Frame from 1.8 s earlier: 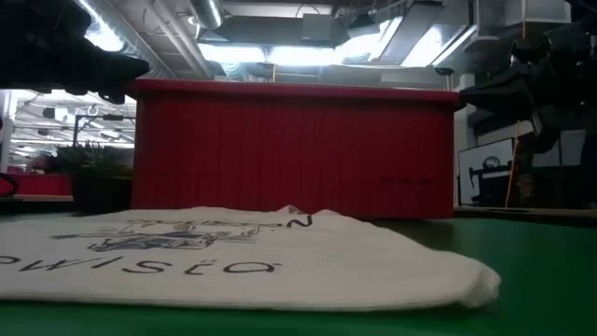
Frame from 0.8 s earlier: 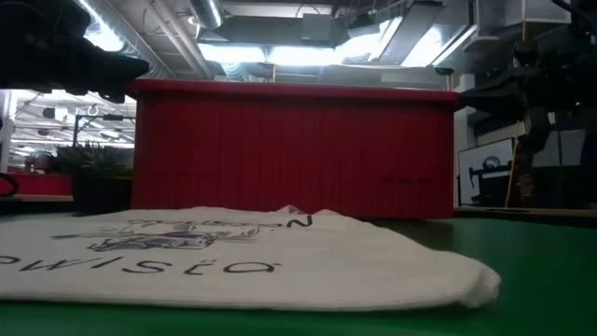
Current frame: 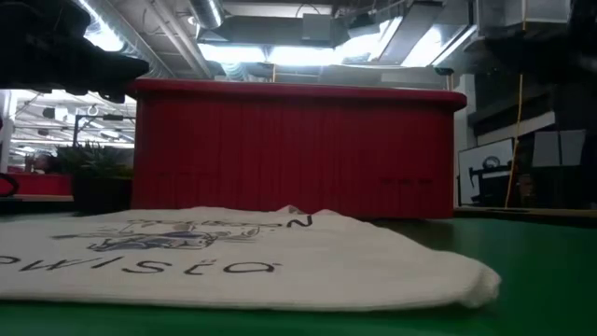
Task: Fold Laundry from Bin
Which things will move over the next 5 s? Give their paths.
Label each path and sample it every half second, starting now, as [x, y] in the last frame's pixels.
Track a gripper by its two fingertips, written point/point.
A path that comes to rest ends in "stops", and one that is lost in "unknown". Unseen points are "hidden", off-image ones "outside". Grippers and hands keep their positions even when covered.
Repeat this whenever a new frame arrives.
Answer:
dark green shirt: hidden hidden hidden hidden hidden [336, 105] [338, 85] [341, 66] [343, 54] [343, 50] [342, 49]
robot's left gripper: [148, 68]/[148, 68] [148, 67]/[148, 67] [148, 62]/[148, 62] [148, 63]/[148, 63] [148, 63]/[148, 63] [151, 57]/[151, 57] [151, 19]/[145, 9] outside outside [274, 0]/outside [297, 54]/[304, 52]
robot's right gripper: [490, 28]/[489, 28] outside/[473, 7] [405, 39]/[412, 36] [373, 95]/[375, 95] [360, 99]/[362, 99] [346, 77]/[347, 77] outside outside outside outside outside

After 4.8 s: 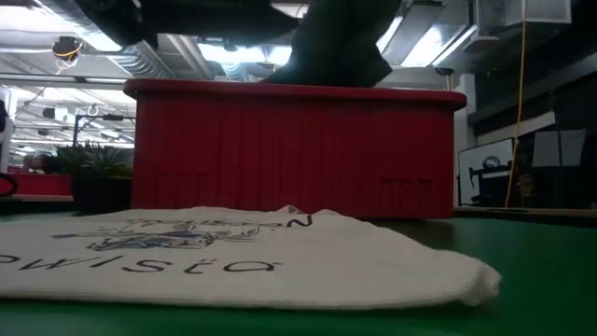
dark green shirt: [341, 49] [343, 49] [343, 49] [343, 49] [330, 47] [304, 41] [283, 30] [258, 23] [247, 29] [253, 53] [237, 70]
robot's left gripper: [295, 32]/[301, 27] [297, 68]/[304, 67] [290, 76]/[303, 74] [297, 76]/[299, 76] [277, 21]/[277, 21] outside outside outside outside outside [225, 34]/[225, 34]
robot's right gripper: outside outside outside outside outside outside outside outside outside outside [411, 45]/[411, 45]

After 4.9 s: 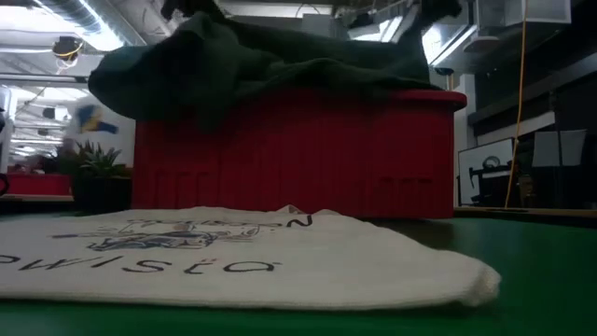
dark green shirt: [238, 69] [232, 73] [219, 76] [205, 78] [205, 78] [205, 78] [205, 78] [208, 78] [238, 81] [260, 103] [271, 114]
robot's left gripper: [228, 27]/[228, 27] [222, 41]/[222, 41] [222, 41]/[222, 41] [222, 41]/[222, 41] [221, 42]/[221, 42] [220, 44]/[220, 44] [220, 44]/[220, 44] [224, 36]/[225, 36] [241, 1]/outside outside [289, 4]/outside
robot's right gripper: [412, 37]/[412, 37] [409, 55]/[409, 55] [411, 58]/[410, 53] [412, 60]/[406, 59] [388, 84]/[378, 89] [380, 114]/[369, 117] [367, 115]/[366, 115] [365, 85]/[365, 85] [354, 22]/[354, 22] [356, 3]/[356, 3] [356, 3]/[356, 3]

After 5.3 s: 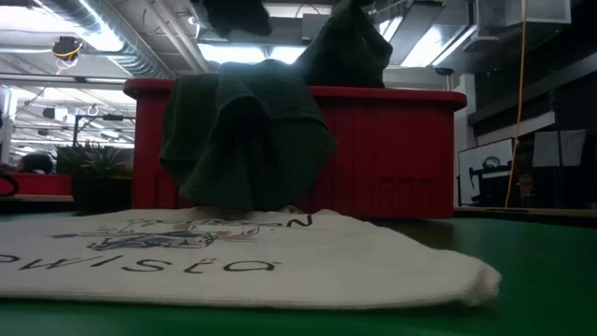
dark green shirt: [271, 114] [271, 114] [271, 114] [271, 114] [269, 109] [266, 95] [263, 81] [257, 75] [250, 75] [241, 92] [237, 97]
robot's left gripper: [270, 37]/[266, 25] [265, 54]/[265, 46] [269, 90]/[269, 94] [248, 97]/[246, 110] [246, 88]/[246, 88] outside outside outside outside outside outside
robot's right gripper: [356, 4]/[356, 3] [356, 4]/[356, 4] [357, 5]/[357, 5] [357, 5]/[357, 5] [358, 5]/[357, 5] outside outside outside outside outside outside

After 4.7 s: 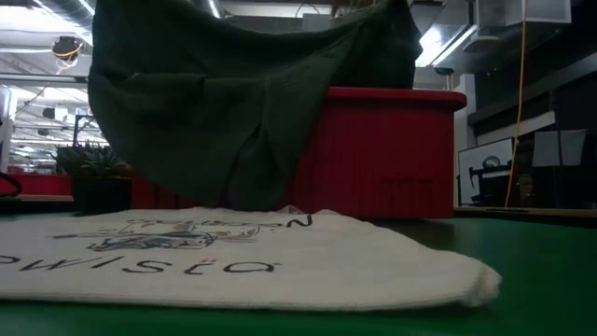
dark green shirt: [239, 95] [239, 101] [246, 111] stops
cream printed tote bag: [224, 259] [224, 259] [224, 259] [224, 259] [224, 259] [224, 259] [234, 262] [251, 267] stops
robot's left gripper: outside outside [143, 12]/outside [226, 23]/[229, 10] [264, 71]/[271, 63] [269, 82]/[276, 74] [275, 89]/[282, 82] [281, 86]/[285, 81] [280, 93]/[283, 89] [282, 90]/[282, 90] [274, 69]/[274, 69]

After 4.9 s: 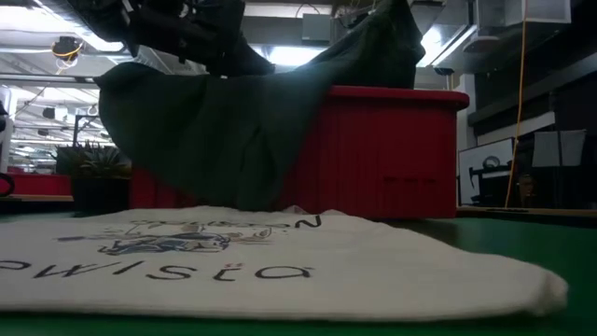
dark green shirt: [248, 112] [247, 108] [247, 111] [248, 114] [248, 114] [248, 114] [248, 114] [248, 112] [255, 76] [268, 49] [274, 43]
robot's left gripper: [275, 71]/[275, 71] [259, 26]/[259, 26] outside [268, 25]/[270, 16] [273, 74]/[279, 67] [269, 90]/[274, 82] [269, 93]/[272, 88] [272, 80]/[272, 80] outside outside outside

